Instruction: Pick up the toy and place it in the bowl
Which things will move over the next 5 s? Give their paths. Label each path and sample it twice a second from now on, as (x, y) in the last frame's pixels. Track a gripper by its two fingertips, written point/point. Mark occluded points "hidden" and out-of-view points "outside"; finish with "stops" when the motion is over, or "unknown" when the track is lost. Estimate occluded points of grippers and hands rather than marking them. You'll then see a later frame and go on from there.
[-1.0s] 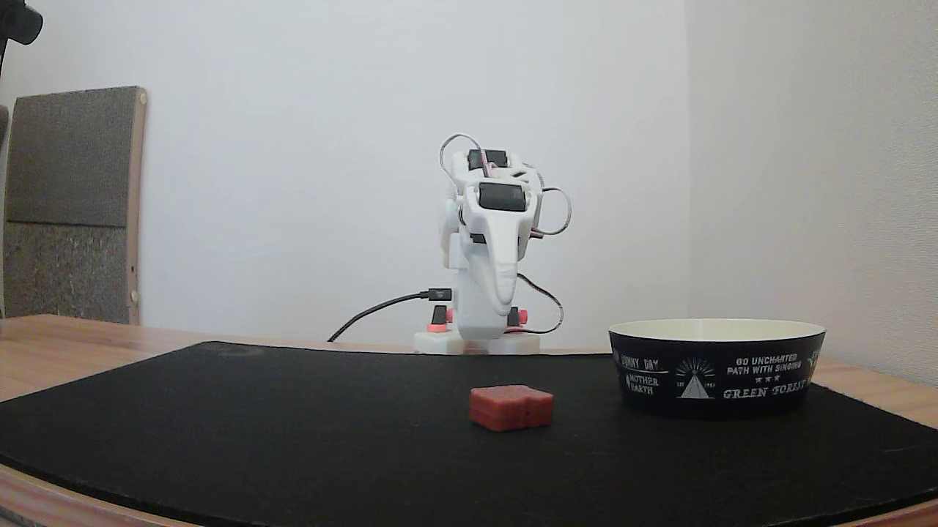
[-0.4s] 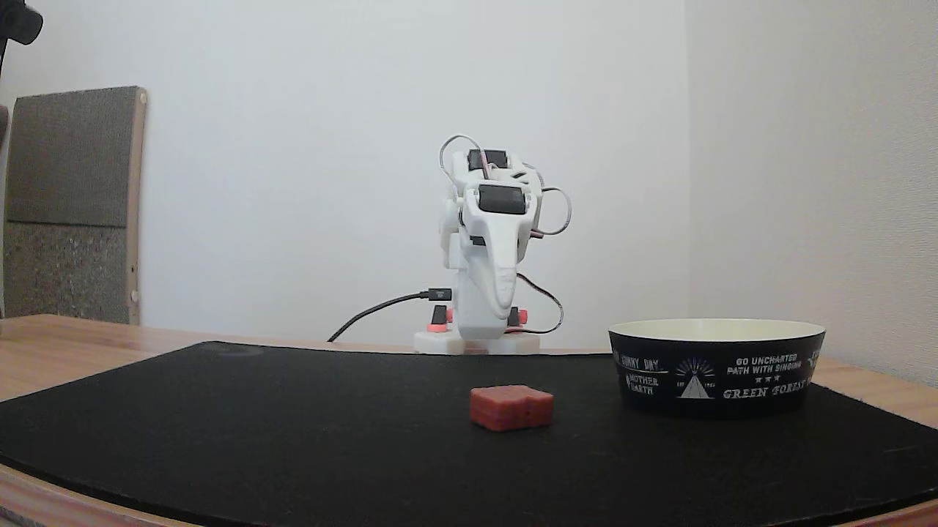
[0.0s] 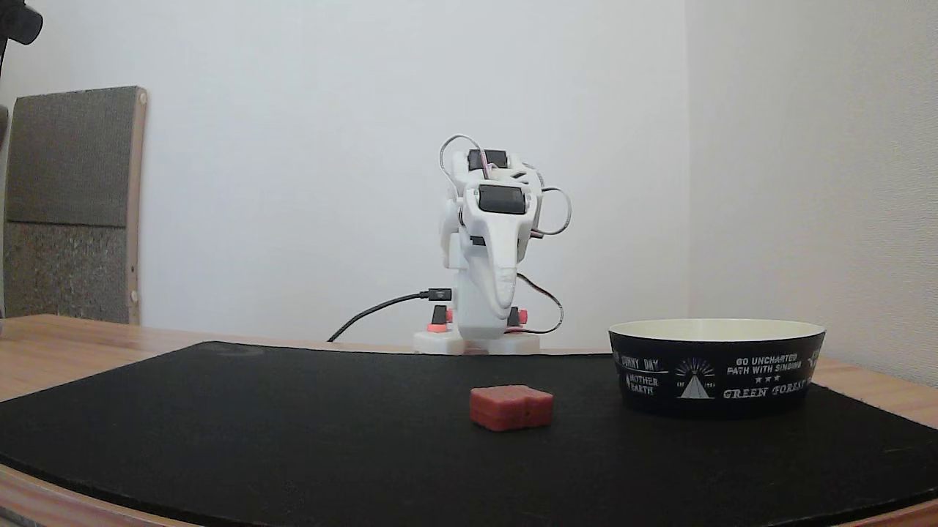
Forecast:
red toy block: (511, 407) (511, 407) (511, 407) (511, 407) (511, 407) (511, 407) (505, 406) (495, 404) (487, 403) (604, 217) (676, 322)
white robot gripper: (506, 303)/(503, 313) (509, 288)/(504, 313) (463, 246)/(463, 324) (469, 301)/(434, 339) (551, 390)/(483, 386) (579, 413)/(500, 399) (560, 418)/(494, 401) (520, 423)/(482, 404) (511, 422)/(478, 403) (630, 221)/(583, 224) (700, 307)/(643, 311)

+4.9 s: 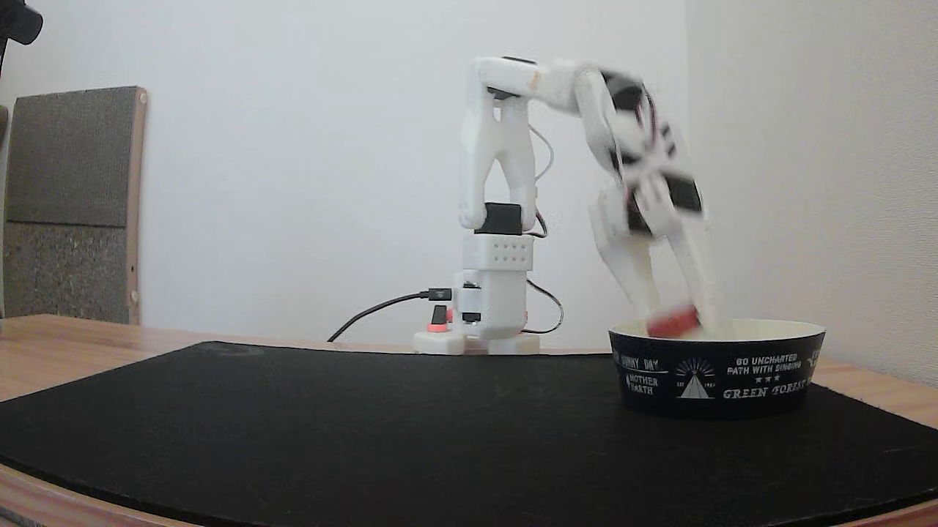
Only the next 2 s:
white robot gripper: (714, 335)/(655, 328) (645, 193)/(594, 244) (478, 306)/(476, 313) (489, 305)/(488, 315) (494, 306)/(492, 318)

